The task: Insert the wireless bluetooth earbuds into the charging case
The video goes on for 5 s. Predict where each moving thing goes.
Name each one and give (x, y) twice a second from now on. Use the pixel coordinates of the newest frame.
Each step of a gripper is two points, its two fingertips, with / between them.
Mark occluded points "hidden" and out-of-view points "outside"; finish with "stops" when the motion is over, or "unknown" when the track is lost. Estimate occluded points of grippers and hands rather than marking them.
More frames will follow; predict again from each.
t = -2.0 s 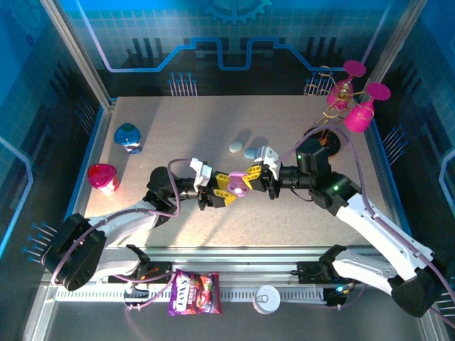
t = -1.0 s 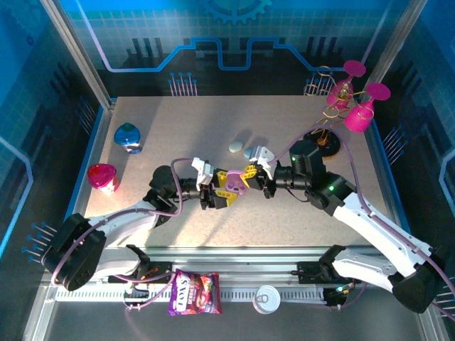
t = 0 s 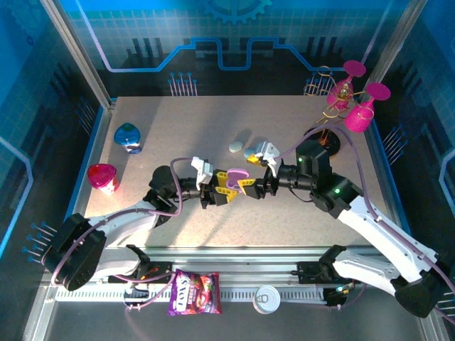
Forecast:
purple earbud charging case: (237, 180) (226, 170) (221, 168) stops
robot's left gripper: (238, 182)/(238, 191) (227, 171)/(229, 180) (223, 169)/(224, 178) stops
robot's right gripper: (240, 181)/(248, 162) (256, 162)/(274, 152) (240, 174)/(254, 172) (229, 182)/(240, 179) (227, 192)/(238, 187) (229, 200)/(239, 195) (229, 199)/(239, 193) (228, 199)/(237, 193) (234, 209)/(244, 204) (226, 200)/(236, 194) (229, 206)/(238, 201)

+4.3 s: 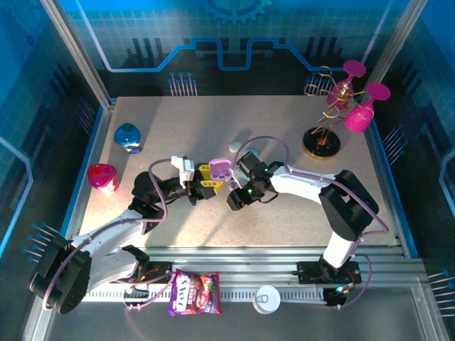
purple earbud: hidden hidden hidden hidden (240, 212) hidden hidden (243, 214) (244, 215) (245, 212) (248, 204)
robot's right gripper: (232, 206)/(242, 200) (225, 202)/(234, 196) (234, 213)/(243, 208) (236, 214)/(245, 209) (228, 208)/(236, 202) (234, 214)/(242, 209) (241, 215)/(250, 209) (235, 211)/(243, 208) (240, 214)/(245, 212) (243, 213)/(247, 211) (252, 196)/(255, 197)

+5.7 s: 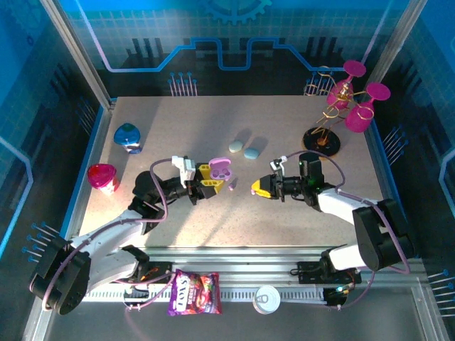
purple earbud: (253, 192) (252, 188) (247, 191) (241, 191) (236, 185) (231, 179) (227, 175) stops
robot's right gripper: (253, 188)/(254, 189) (252, 183)/(252, 184) (247, 188)/(247, 189) (242, 185)/(242, 186) (238, 174)/(238, 174) (231, 176)/(231, 175) (229, 172)/(230, 170) (229, 173)/(230, 170) (229, 172)/(232, 168) (229, 173)/(237, 167) (247, 173)/(258, 170)

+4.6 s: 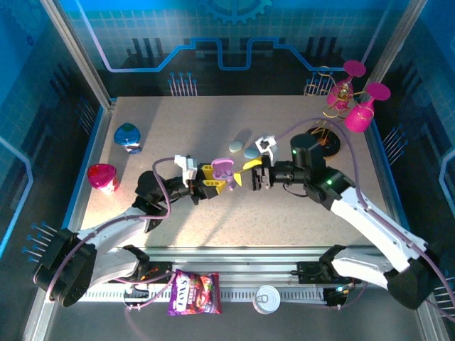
purple earbud charging case: (223, 169) (220, 170) (219, 175) (220, 181) (220, 182) (221, 185) (224, 192) (225, 190) (225, 188) stops
purple earbud: (227, 173) (225, 173) (224, 178) (225, 184) (225, 185) (225, 185) hidden hidden hidden hidden (230, 188)
purple earbud: (232, 188) (232, 188) (232, 188) (232, 188) (232, 188) hidden hidden (242, 204) hidden hidden (242, 204)
robot's left gripper: (224, 171)/(226, 180) (222, 171)/(223, 181) (221, 177)/(223, 187) (221, 180)/(223, 192) (221, 181)/(223, 192) (223, 183)/(223, 194) (228, 187)/(227, 198) stops
robot's right gripper: (236, 175)/(244, 168) (246, 176)/(258, 176) (231, 183)/(240, 183) (228, 185)/(236, 184) (230, 185)/(235, 184) (224, 192)/(229, 189) (239, 203)/(243, 200) (237, 198)/(252, 189) (238, 196)/(248, 174) (232, 195)/(240, 170) (235, 183)/(245, 159)

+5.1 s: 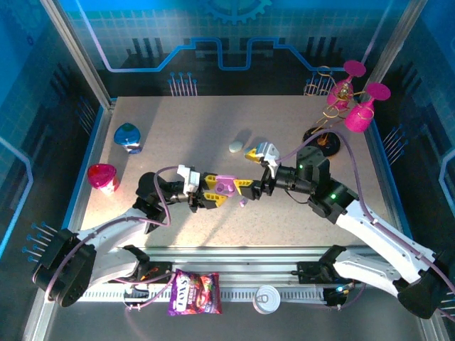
purple earbud charging case: (225, 185) (226, 185) (227, 185) (226, 181) (225, 178) (225, 178) (224, 178) (223, 177) (219, 175) (216, 174) (213, 172)
purple earbud: (230, 188) (230, 189) (231, 189) (231, 185) (230, 181) (229, 181) (229, 181) (227, 180) (224, 178) (221, 177) (219, 175)
robot's left gripper: (227, 185)/(227, 195) (228, 185)/(227, 196) (229, 186)/(228, 197) (228, 180)/(228, 191) (226, 178)/(227, 188) (226, 177)/(227, 188) (226, 177)/(227, 188) (224, 177)/(225, 187) (214, 172)/(217, 183) stops
robot's right gripper: (236, 181)/(246, 157) (236, 182)/(246, 161) (236, 183)/(248, 162) (244, 188)/(256, 169) (251, 188)/(268, 187) (243, 199)/(252, 200) (236, 200)/(243, 201) (233, 200)/(239, 199) (236, 201)/(241, 198) stops

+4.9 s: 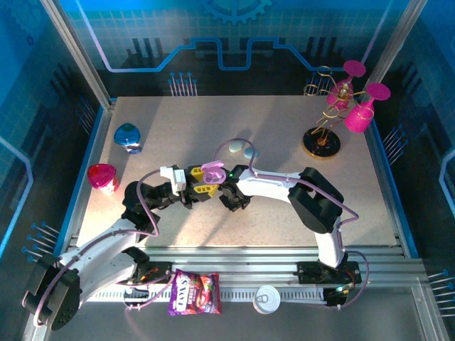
purple earbud charging case: (213, 173) (214, 172) (218, 168) (219, 164) (218, 164) (218, 164) (218, 164) (219, 165) (221, 172) stops
purple earbud: (219, 175) (220, 174) (223, 170) (224, 166) hidden hidden hidden hidden (226, 173) hidden hidden
robot's left gripper: (215, 172)/(218, 183) (215, 171)/(218, 182) (218, 168)/(222, 177) (220, 165)/(224, 174) (219, 164)/(223, 173) (219, 165)/(223, 173) (219, 165)/(223, 174) (219, 164)/(223, 173) (222, 171)/(225, 181) (222, 169)/(225, 179) (221, 167)/(225, 177)
robot's right gripper: (237, 203)/(240, 201) (238, 203)/(240, 201) (252, 178)/(255, 178) (231, 165)/(232, 164) (215, 166)/(217, 164) (214, 168)/(217, 166) (215, 169)/(219, 166) (216, 170)/(224, 162) (222, 152)/(237, 145) (226, 163)/(239, 156) (228, 167)/(234, 171)

